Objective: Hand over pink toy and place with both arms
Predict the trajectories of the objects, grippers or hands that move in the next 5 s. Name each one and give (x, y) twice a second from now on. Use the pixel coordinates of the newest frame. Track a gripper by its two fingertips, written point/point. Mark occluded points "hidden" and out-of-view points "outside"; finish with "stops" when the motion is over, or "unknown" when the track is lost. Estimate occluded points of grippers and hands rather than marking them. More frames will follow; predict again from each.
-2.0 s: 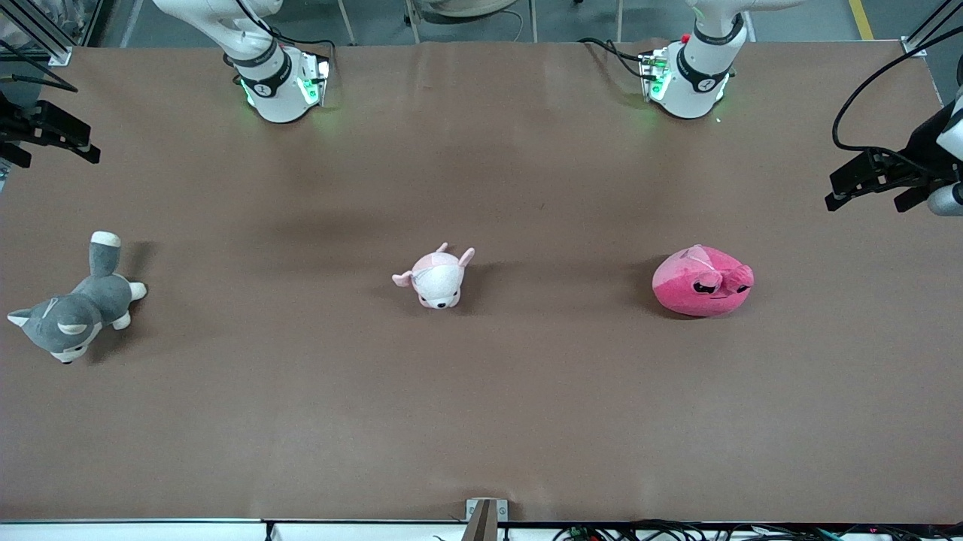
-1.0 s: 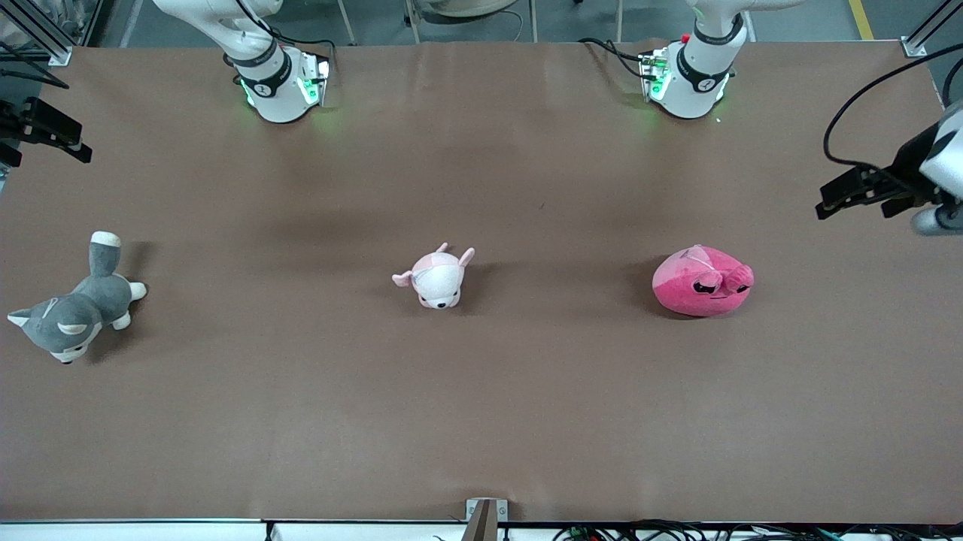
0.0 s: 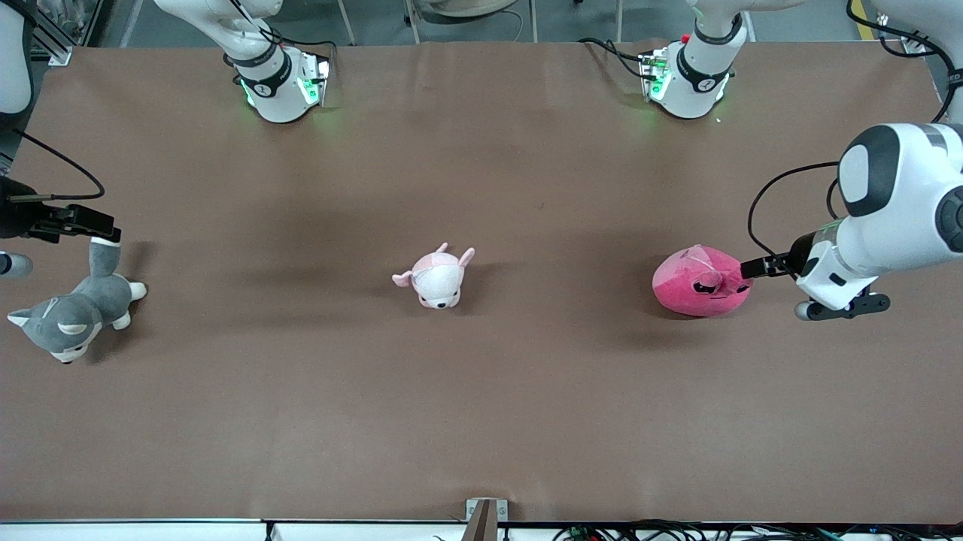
round pink plush toy: (703, 281) (703, 281) (703, 281) (706, 288) (683, 270) (599, 240) (521, 217) (500, 208) (501, 209) (503, 215) (472, 224)
robot's left gripper: (745, 273)/(791, 267) (731, 281)/(774, 274) (728, 279)/(757, 275) (736, 279)/(741, 278) (716, 254)/(721, 253) (617, 206)/(623, 204) (527, 179)/(533, 178) (507, 174)/(513, 173) stops
robot's right gripper: (59, 236)/(115, 236) (75, 230)/(128, 242) (155, 219)/(198, 246) (264, 215)/(298, 250) (360, 218)/(385, 258) (412, 208)/(430, 250) (445, 197)/(458, 242) (460, 187)/(472, 231) (471, 187)/(480, 219) (478, 199)/(480, 204) (461, 205)/(462, 210)

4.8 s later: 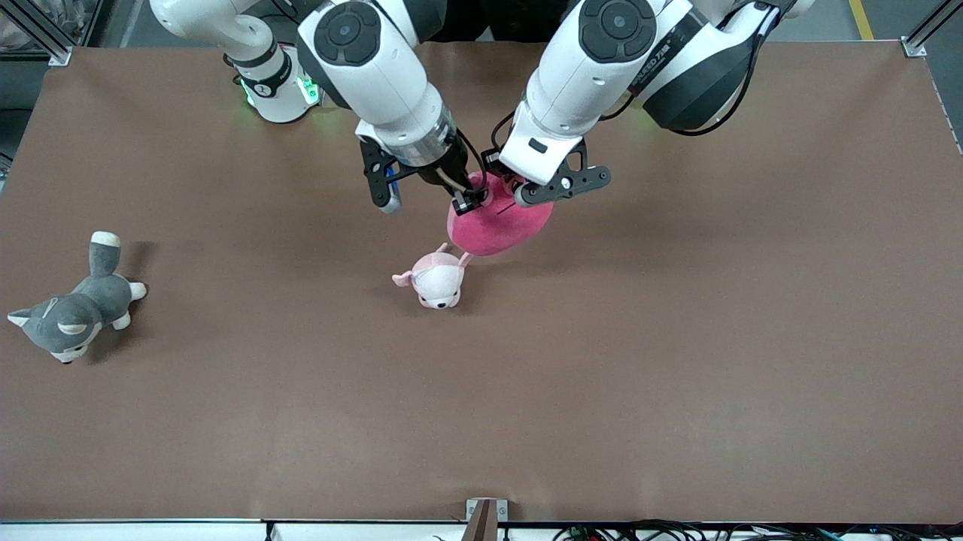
round pink plush toy: (500, 216) (433, 236) (364, 253) (281, 258) (271, 264) (267, 270) (265, 276) stops
robot's left gripper: (507, 175)/(513, 174) (490, 176)/(524, 169) (551, 168)/(607, 159) (735, 158)/(796, 153) (846, 155)/(910, 152) (857, 163)/(921, 161) (866, 168)/(932, 165) (866, 169)/(932, 166) stops
robot's right gripper: (474, 201)/(476, 206) (434, 210)/(437, 215) (336, 233)/(339, 238) (249, 244)/(252, 248) (233, 253)/(235, 257) (235, 262)/(237, 267) (200, 263)/(218, 291) (120, 280)/(166, 288) (72, 273)/(128, 274) (65, 272)/(122, 273) (60, 256)/(120, 256)

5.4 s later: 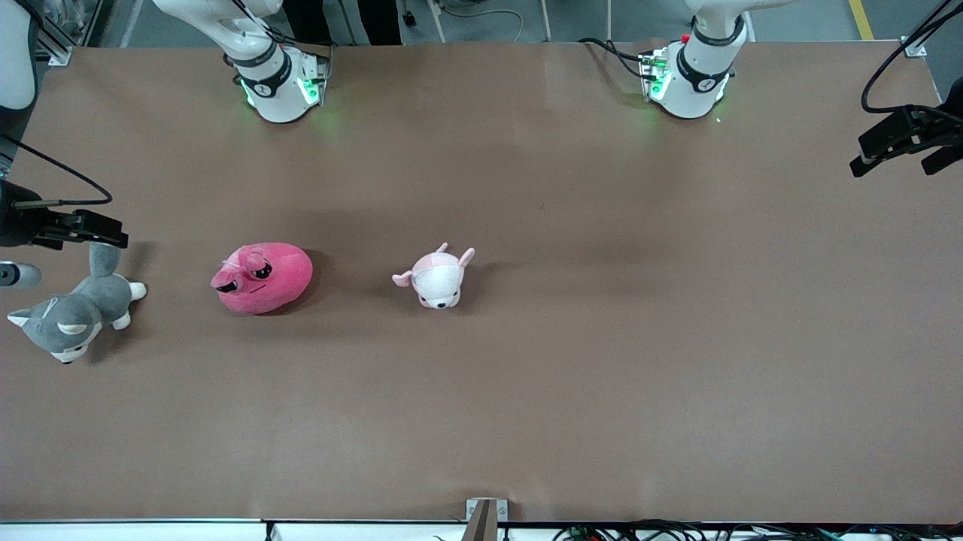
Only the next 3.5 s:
robot's right gripper: (63, 242)/(123, 241) (59, 221)/(120, 219) (54, 201)/(115, 199) (45, 174)/(109, 172) (50, 168)/(114, 164) stops

